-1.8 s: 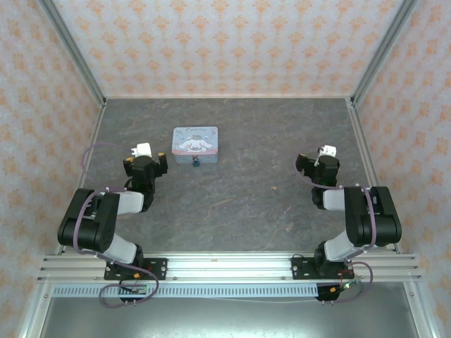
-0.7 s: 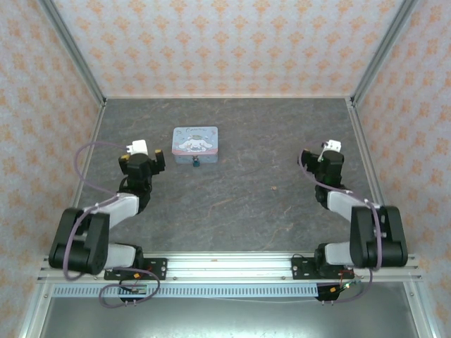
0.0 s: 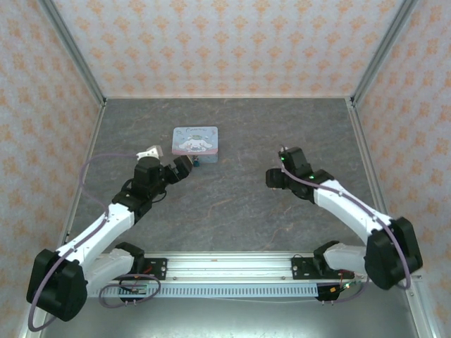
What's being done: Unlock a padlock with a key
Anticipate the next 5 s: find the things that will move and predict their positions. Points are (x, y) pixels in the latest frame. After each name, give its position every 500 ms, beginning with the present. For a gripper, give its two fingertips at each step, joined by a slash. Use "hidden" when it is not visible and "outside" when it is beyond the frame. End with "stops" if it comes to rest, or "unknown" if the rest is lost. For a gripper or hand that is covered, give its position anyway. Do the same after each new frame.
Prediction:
small metal key: (273, 188) hidden hidden hidden (245, 168) (238, 162) (230, 153) (229, 155) stops
robot's left gripper: (167, 168)/(187, 159) (173, 172)/(192, 163) (172, 172)/(192, 163) (172, 172)/(192, 163) (177, 163)/(194, 156) (194, 146)/(203, 143) (215, 150)/(223, 147) (225, 150)/(229, 148) stops
robot's right gripper: (270, 178)/(285, 174) (266, 187)/(277, 183) (266, 189)/(273, 187) (268, 188)/(268, 188) (252, 175)/(252, 175) (236, 157)/(236, 157) (232, 156)/(232, 156) (231, 159)/(231, 159) (234, 158)/(235, 158) (237, 154)/(240, 151) (230, 159)/(232, 157)

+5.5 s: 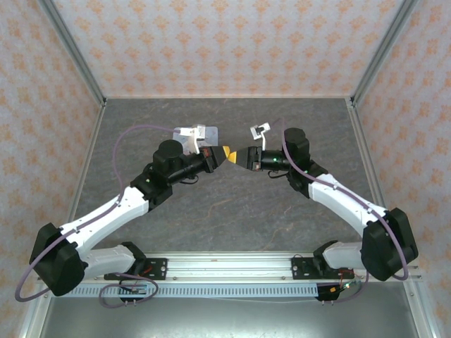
small metal key: (228, 157) (232, 154) (234, 164) (226, 157) (221, 154) (221, 156) (223, 156) (226, 153) (229, 149) stops
robot's left gripper: (229, 149)/(229, 149) (221, 144)/(228, 143) (210, 153)/(216, 147) (215, 164)/(220, 156) (221, 165)/(223, 160) (222, 160)/(223, 160) (224, 143)/(224, 143) (225, 140)/(225, 140) (227, 140)/(227, 140) stops
robot's right gripper: (229, 159)/(229, 158) (235, 159)/(235, 159) (239, 166)/(239, 166) (230, 166)/(230, 166) (228, 162)/(228, 162) (227, 172)/(232, 160) (239, 156)/(249, 142) (235, 158)/(236, 147) (230, 156)/(230, 148) (230, 154)/(230, 150) (230, 153)/(231, 153)

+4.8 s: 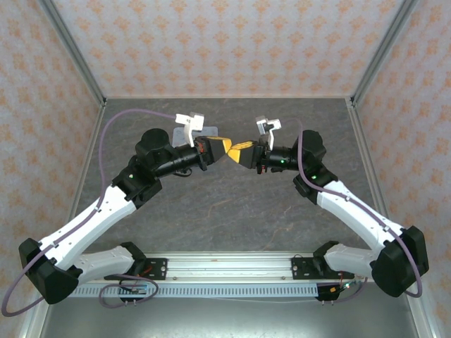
robot's left gripper: (229, 141)/(229, 141) (229, 142)/(229, 142) (230, 142)/(230, 143) (231, 141)/(231, 141) (230, 142)/(230, 142) (230, 142)/(230, 142) (227, 139)/(227, 139) (228, 139)/(228, 139) (228, 139)/(228, 139) (223, 138)/(229, 140) (180, 158)/(198, 152)

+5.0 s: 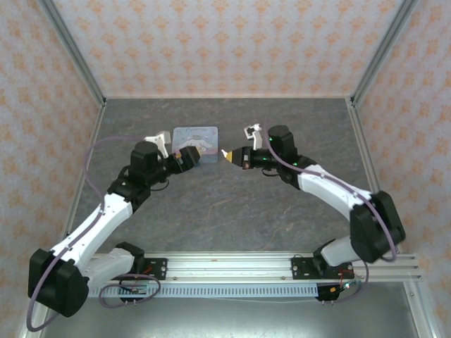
light blue cartoon tin box: (195, 144) (195, 144) (195, 144) (208, 148) (226, 158) (230, 161) stops
small teal padlock: (196, 162) (196, 162) (196, 161) (205, 166) (224, 176) (227, 178) (227, 178) hidden hidden hidden hidden
small metal key: (223, 152) (206, 139) (205, 139) (216, 145) (230, 156) (233, 158) stops
robot's left gripper: (181, 157)/(198, 151) (163, 170)/(180, 158) (168, 156)/(182, 145) (182, 155)/(193, 148) (206, 166)/(218, 161) (197, 171)/(214, 167) (214, 188)/(231, 189) (222, 178)/(236, 180) (223, 178)/(233, 179) stops
robot's right gripper: (227, 156)/(227, 156) (208, 141)/(208, 141) (207, 141)/(207, 141) (215, 148)/(215, 148) (233, 161)/(233, 161) stops

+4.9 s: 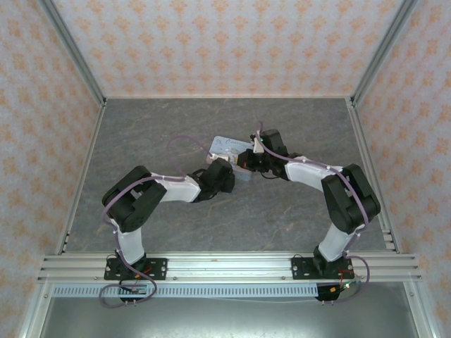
light blue cartoon tin box: (230, 158) (230, 158) (230, 158) (233, 161) (241, 163) (240, 162) (240, 162) (239, 162) stops
small metal key: (233, 158) (233, 158) (233, 158) (243, 151) (252, 184) (244, 190) (242, 187) (240, 184) stops
robot's left gripper: (224, 177)/(232, 178) (224, 177)/(233, 178) (226, 176)/(232, 177) (227, 176)/(232, 177) (233, 179)/(238, 179) stops
robot's right gripper: (236, 161)/(236, 161) (236, 161)/(236, 161) (236, 161)/(236, 161) (246, 152)/(246, 152) (255, 186)/(255, 186) (246, 192)/(246, 192) (243, 189)/(243, 189) (242, 187)/(242, 187) stops

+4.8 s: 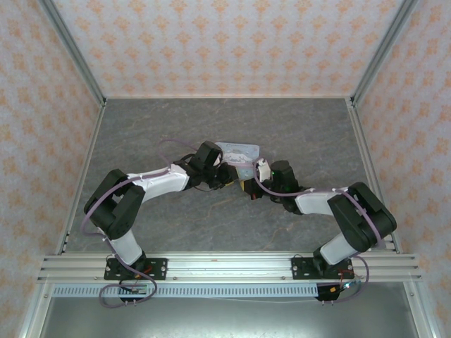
light blue cartoon tin box: (236, 161) (235, 161) (235, 161) (235, 160) (235, 160) (235, 160) (233, 159) (232, 159) (231, 158) stops
robot's left gripper: (235, 179)/(238, 178) (235, 179)/(238, 177) (235, 179)/(238, 177) (235, 179)/(238, 177) (235, 179)/(238, 177) (234, 179)/(237, 177) (233, 178)/(236, 175) (232, 175)/(236, 172) (232, 173)/(235, 170) (234, 180)/(237, 178) (227, 184)/(237, 177)
robot's right gripper: (241, 183)/(241, 183) (241, 185)/(241, 185) (241, 184)/(241, 184) (240, 184)/(241, 184) (240, 183)/(240, 183) (240, 183)/(240, 183) (237, 180)/(237, 180) (236, 177)/(236, 177) (234, 174)/(234, 174) (236, 182)/(236, 182) (233, 183)/(233, 183)

